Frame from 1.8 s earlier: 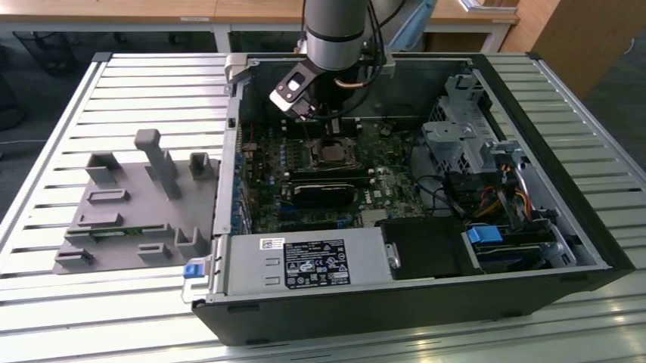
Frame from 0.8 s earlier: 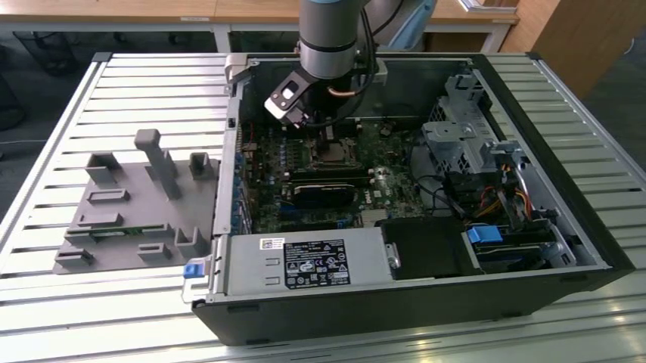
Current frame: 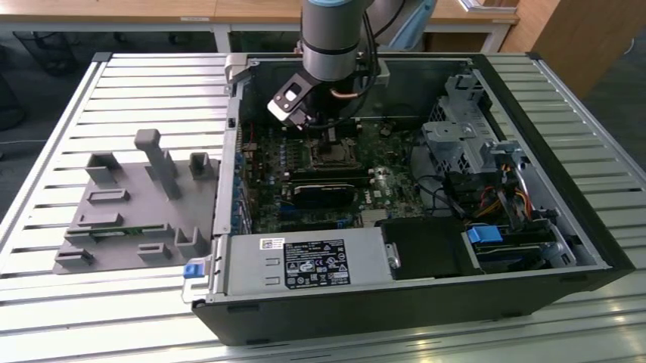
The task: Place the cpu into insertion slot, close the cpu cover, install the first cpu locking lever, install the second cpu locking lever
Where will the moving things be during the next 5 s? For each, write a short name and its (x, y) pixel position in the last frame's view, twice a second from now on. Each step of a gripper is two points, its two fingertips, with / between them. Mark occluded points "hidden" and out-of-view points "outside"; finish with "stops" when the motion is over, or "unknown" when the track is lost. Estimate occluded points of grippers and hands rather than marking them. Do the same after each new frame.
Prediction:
gripper: (324, 158)/(324, 157) (324, 154)/(324, 154) (325, 153)/(325, 153) (328, 153)/(328, 153) (330, 153)/(330, 153) (331, 153)/(331, 152) (331, 153)/(331, 152) (331, 152)/(331, 152) (331, 150)/(331, 150) (331, 148)/(331, 148) (332, 142)/(332, 142)

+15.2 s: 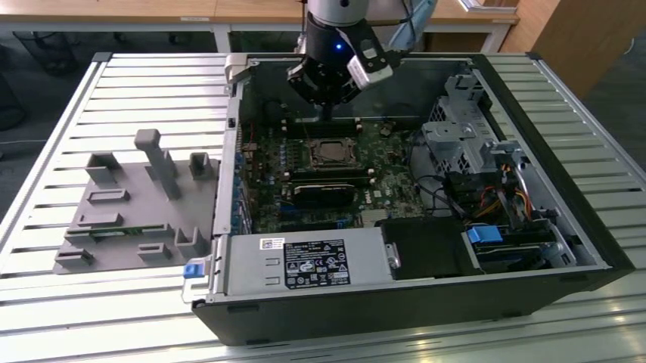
gripper: (324, 127)/(323, 127) (317, 128)/(317, 128) (313, 130)/(312, 130) (308, 132)/(308, 132) (305, 131)/(304, 131) (301, 131)/(300, 131) (297, 131)/(296, 131) (295, 130)/(294, 130) stops

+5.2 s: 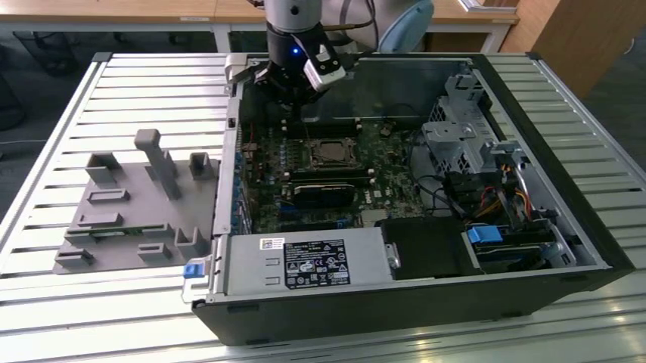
metal cpu locking lever: (307, 132) (312, 131) (318, 130) (321, 131) (323, 132) stops
gripper: (296, 126)/(296, 126) (302, 125)/(302, 125) (310, 125)/(309, 125) (320, 125)/(320, 125) (321, 124)/(321, 124) (323, 126)/(322, 126) (324, 128)/(324, 128) (328, 131)/(328, 131) stops

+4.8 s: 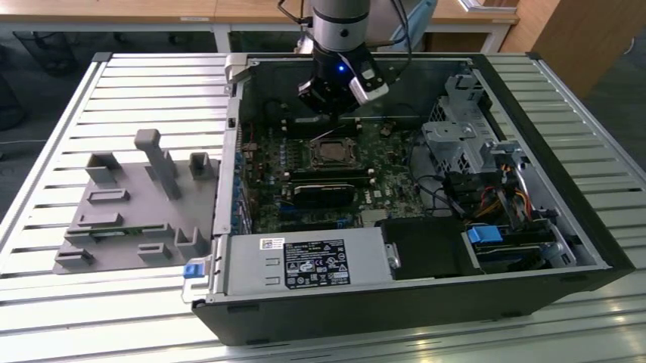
gripper: (332, 133)/(331, 133) (333, 133)/(333, 133) (334, 134)/(334, 134) (335, 135)/(335, 135) (335, 137)/(335, 137) (336, 139)/(335, 139) (336, 141)/(335, 141) stops

